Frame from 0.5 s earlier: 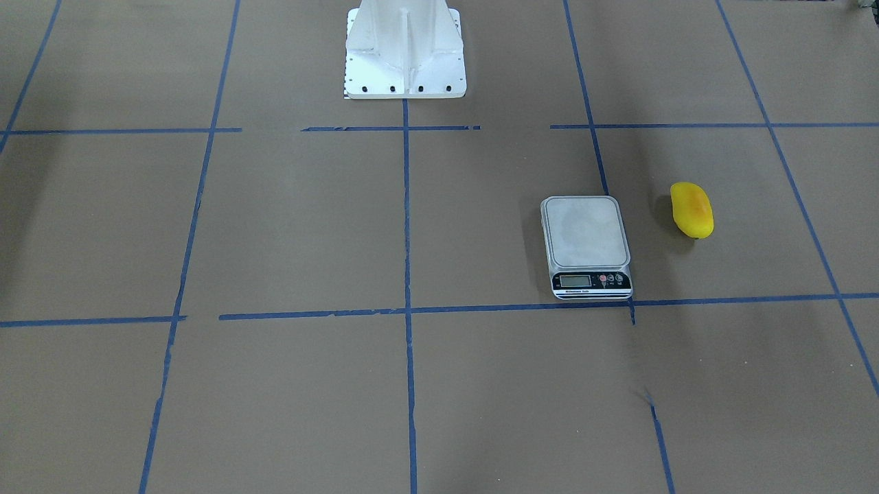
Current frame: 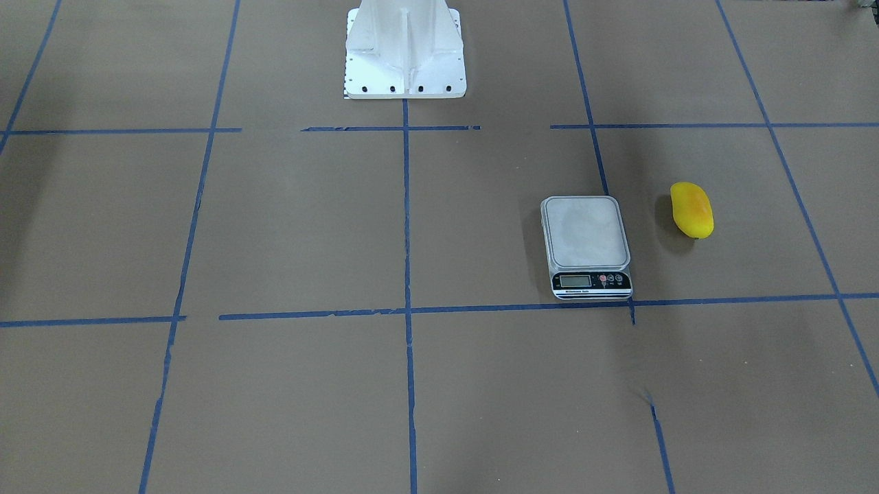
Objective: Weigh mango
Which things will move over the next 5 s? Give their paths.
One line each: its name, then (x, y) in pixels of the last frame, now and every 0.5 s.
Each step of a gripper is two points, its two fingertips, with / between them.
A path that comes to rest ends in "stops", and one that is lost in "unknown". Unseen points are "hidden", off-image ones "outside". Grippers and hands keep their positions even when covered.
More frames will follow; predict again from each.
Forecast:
yellow mango: (692, 210) (692, 210) (692, 210) (692, 210) (692, 210) (690, 206) (697, 178) (666, 196) (635, 214) (606, 231) (601, 234)
robot's left gripper: outside outside/(870, 209) (795, 210)/(752, 211) (737, 208)/(695, 207) (714, 215)/(673, 214) (702, 221)/(668, 220) (704, 191)/(677, 188) (701, 176)/(672, 175) (656, 220)/(625, 221) (615, 243)/(585, 244) (611, 244)/(582, 244)

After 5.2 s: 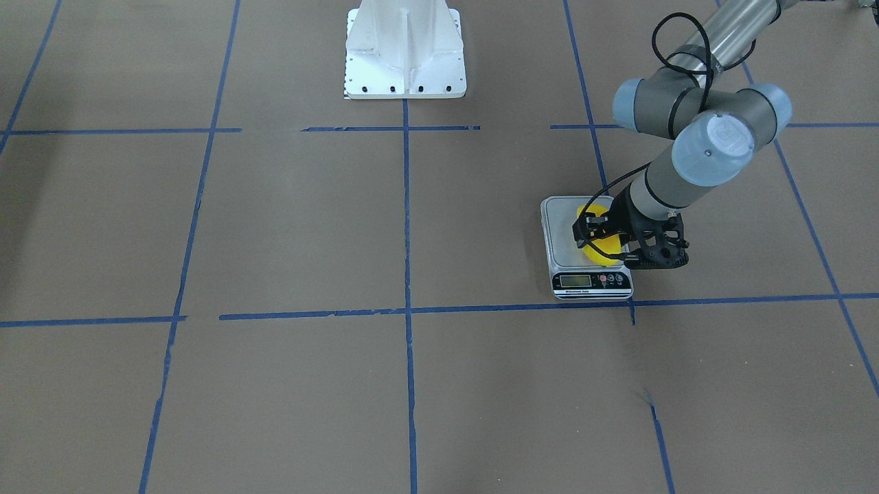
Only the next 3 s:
robot's left gripper: (613, 243)/(581, 243) (638, 241)/(592, 240) (760, 247)/(703, 244) outside outside outside outside

